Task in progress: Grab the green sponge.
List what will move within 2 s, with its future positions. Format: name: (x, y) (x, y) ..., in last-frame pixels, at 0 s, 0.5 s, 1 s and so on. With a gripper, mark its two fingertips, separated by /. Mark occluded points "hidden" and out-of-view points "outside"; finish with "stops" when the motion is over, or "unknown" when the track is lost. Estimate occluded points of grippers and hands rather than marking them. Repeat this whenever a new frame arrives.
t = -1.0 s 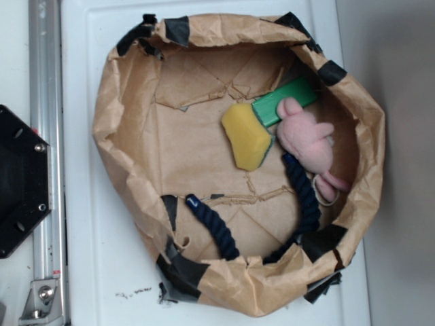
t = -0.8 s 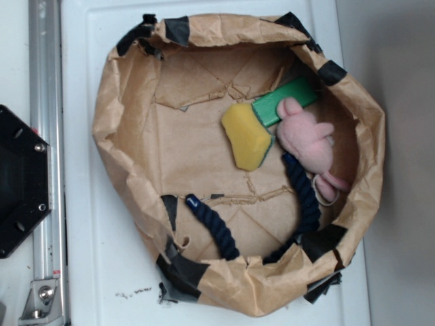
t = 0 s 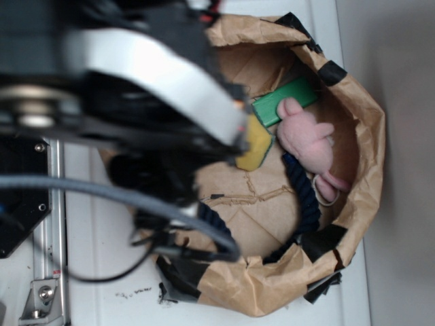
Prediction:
yellow and green sponge: (247, 136) hidden hidden hidden (209, 120)
robot's right gripper: (196, 85)/(191, 175) (279, 90)/(269, 154) (258, 101)/(249, 151) (245, 114)/(241, 143) (257, 96)/(258, 124)

